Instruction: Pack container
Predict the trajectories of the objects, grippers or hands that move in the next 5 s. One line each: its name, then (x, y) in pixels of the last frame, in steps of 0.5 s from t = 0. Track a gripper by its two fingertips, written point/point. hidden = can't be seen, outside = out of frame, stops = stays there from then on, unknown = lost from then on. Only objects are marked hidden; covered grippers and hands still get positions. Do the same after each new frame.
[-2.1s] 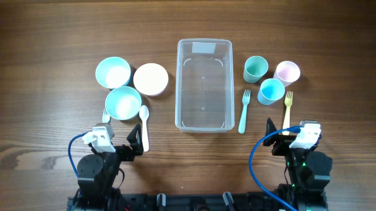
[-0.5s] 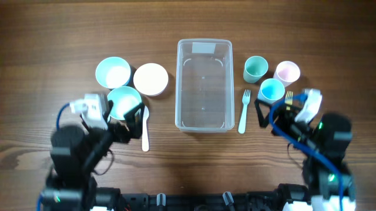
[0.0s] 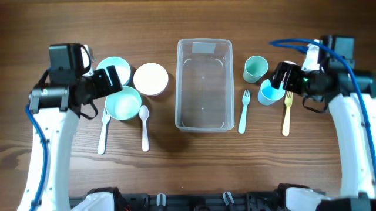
blue cup: (270, 92) (270, 92) (268, 91) (227, 77) (214, 74) (197, 62) (200, 57) (198, 63) stops
pink cup: (287, 74) (287, 74) (287, 74) (287, 74) (287, 74) (287, 74) (287, 74) (287, 74) (287, 74) (286, 74) (268, 70)
robot's right gripper: (272, 78)/(300, 87) (275, 89)/(288, 94) (280, 95)/(280, 95) (242, 67)/(242, 67) (228, 72)/(228, 72) (207, 57)/(208, 57) (210, 54)/(210, 54) (208, 62)/(208, 62) (204, 49)/(225, 39) (289, 62)/(305, 68) (289, 82)/(290, 82)

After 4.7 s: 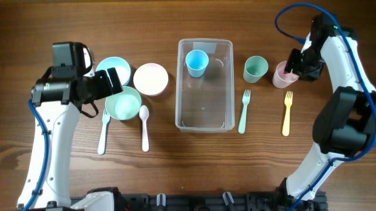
pink cup: (286, 74) (256, 68) (226, 61) (196, 55) (200, 57) stops
green cup: (256, 69) (256, 69) (256, 69) (256, 69) (256, 69) (256, 69) (255, 73) (226, 59) (200, 49) (202, 53) (202, 52)
robot's right gripper: (286, 72)/(298, 77) (301, 61)/(301, 61) (205, 56)/(205, 56) (206, 51)/(206, 51) (213, 57)/(213, 57) (238, 46)/(255, 46) (262, 80)/(269, 82) (250, 40)/(250, 40) (211, 49)/(212, 49) (205, 52)/(227, 41) (246, 51)/(283, 52)

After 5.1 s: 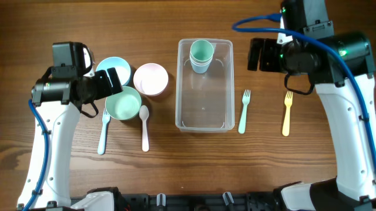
mint green fork: (244, 111) (244, 111) (248, 111) (257, 113) (238, 100) (214, 96) (207, 113) (205, 118) stops
robot's right gripper: (252, 57)/(287, 61) (243, 116)/(262, 122) (241, 115)/(257, 120) (258, 117)/(263, 119) (267, 93)/(269, 94) (203, 106)/(204, 104) (210, 117)/(210, 115) (202, 100)/(206, 93) (278, 81)/(300, 90) (279, 112)/(292, 118) (284, 115)/(286, 116)

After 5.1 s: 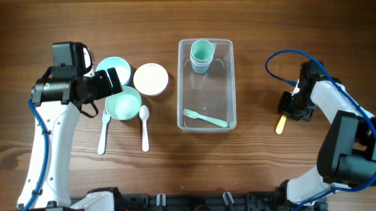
yellow fork: (286, 113) (230, 80) (221, 90) (213, 100) (206, 108) stops
pale pink bowl: (151, 79) (151, 79) (151, 79) (151, 79) (151, 79) (151, 79) (151, 79) (150, 79) (147, 76) (144, 69) (205, 76)
green bowl: (123, 103) (123, 103) (123, 103) (123, 103) (123, 103) (123, 103) (123, 103) (123, 103) (121, 107) (115, 115) (115, 115)
robot's left gripper: (87, 92)/(117, 83) (87, 92)/(117, 83) (87, 92)/(117, 83) (87, 92)/(117, 83) (93, 95)/(123, 86) (124, 78)/(154, 75) (148, 76)/(170, 83) (156, 84)/(167, 88) (161, 88)/(161, 88) (159, 73)/(159, 73) (219, 89)/(219, 89)
robot's right gripper: (285, 115)/(286, 116) (231, 88)/(233, 87) (211, 110)/(211, 107) (211, 86)/(221, 77) (296, 76)/(328, 92) (286, 78)/(315, 93) (287, 66)/(316, 81) stops

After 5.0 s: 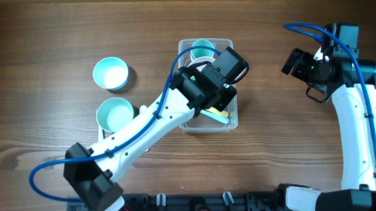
pale pink bowl: (205, 76) (201, 78) (212, 91) stops
green bowl: (115, 115) (115, 115) (115, 115) (115, 115) (115, 115) (115, 115) (121, 109) (158, 96) (204, 89) (210, 90) (212, 91)
robot's left gripper: (219, 89)/(219, 89) (215, 88)/(216, 89) (184, 78)/(199, 86) (100, 116)/(118, 110) (98, 123)/(109, 117) (92, 123)/(99, 119) (102, 121)/(102, 121) (124, 81)/(124, 81) (197, 89)/(197, 89) (195, 81)/(200, 82) (104, 57)/(131, 54)

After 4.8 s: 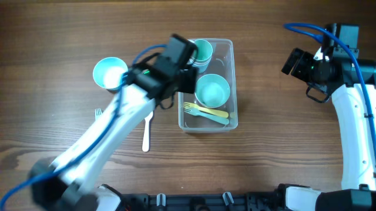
blue bowl: (111, 73) (111, 73) (114, 76) (129, 68) (188, 71) (213, 89) stops
pale pink spoon: (147, 128) (147, 128) (147, 128) (147, 128) (147, 128) (147, 128) (147, 128) (148, 126) (152, 116) hidden hidden
robot's left gripper: (180, 76)/(194, 78) (78, 82)/(98, 72) (95, 84)/(100, 81) (110, 81)/(110, 81) (181, 68)/(181, 68) (195, 86)/(201, 86) (131, 90)/(146, 89) (137, 129)/(151, 130) (144, 129)/(145, 129) (190, 115)/(190, 115) (219, 113)/(219, 113)

